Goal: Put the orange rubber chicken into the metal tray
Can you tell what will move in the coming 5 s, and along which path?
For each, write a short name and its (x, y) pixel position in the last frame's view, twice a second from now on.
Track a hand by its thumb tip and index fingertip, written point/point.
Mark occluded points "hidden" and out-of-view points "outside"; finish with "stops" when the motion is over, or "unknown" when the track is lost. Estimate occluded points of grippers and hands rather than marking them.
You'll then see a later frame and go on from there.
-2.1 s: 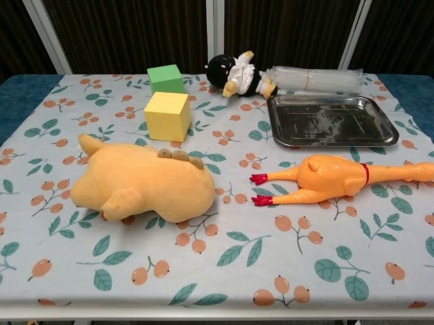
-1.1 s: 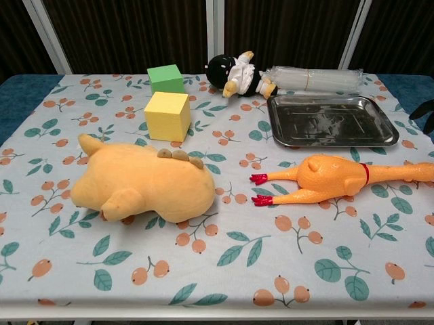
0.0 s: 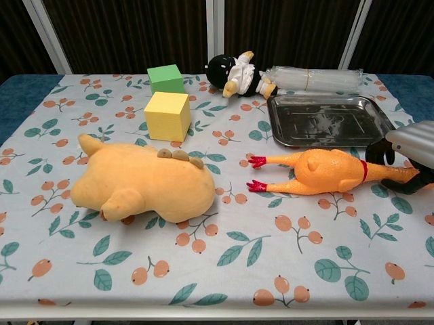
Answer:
orange rubber chicken: (338, 172) (329, 142) (285, 70) (197, 32) (161, 24) (158, 37) (156, 41) (155, 45) (155, 44) (158, 46) (159, 50)
left hand: outside outside outside (68, 54)/(97, 12) (95, 39)/(116, 15) (112, 58)/(129, 28) (122, 64)/(128, 36) (127, 68)/(125, 43) (131, 64)/(127, 42) (130, 63)/(131, 40) (129, 70)/(141, 38)
right hand: (382, 182)/(369, 163) (382, 145)/(367, 129) (344, 60)/(330, 27) (266, 5)/(256, 0) (216, 0)/(207, 0) (216, 1)/(207, 0) (212, 6)/(203, 0) (209, 15)/(200, 0) (210, 18)/(200, 0) (214, 18)/(203, 1) (212, 22)/(200, 3)

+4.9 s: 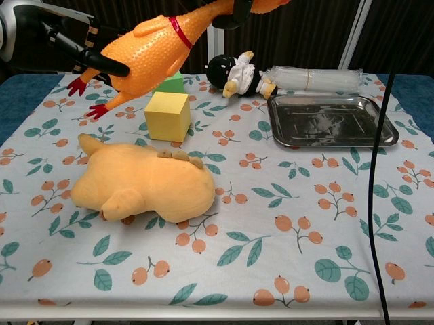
orange rubber chicken: (159, 49) (158, 51) (154, 50) (154, 48) (155, 46) (155, 45) (152, 46) (151, 45) (177, 40) (283, 42) (351, 62)
left hand: (128, 71)/(140, 39) (136, 68)/(144, 37) (135, 67)/(136, 42) (134, 64)/(130, 43) (131, 61)/(131, 38) (128, 59)/(132, 34) (130, 59)/(127, 39) (131, 57)/(125, 39) (111, 57)/(132, 32) (78, 45)/(95, 15) (60, 46)/(74, 14)
right hand: (213, 23)/(201, 3) (207, 20)/(197, 2) (204, 20)/(192, 2) (204, 21)/(192, 2) (207, 19)/(195, 1) (206, 18)/(194, 0) (202, 20)/(190, 1) (199, 27)/(180, 9) (230, 15)/(218, 0) (334, 29)/(335, 10) (398, 62)/(396, 41)

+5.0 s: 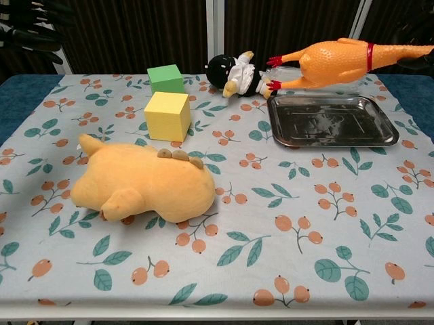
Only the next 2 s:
orange rubber chicken: (351, 62) (354, 103) (354, 118) stops
left hand: (60, 46)/(74, 14) (62, 51)/(74, 22) (66, 56)/(77, 25) (32, 61)/(48, 20) outside
right hand: (398, 62)/(396, 41) (395, 109)/(389, 91) (398, 131)/(372, 83) (421, 109)/(397, 50) outside

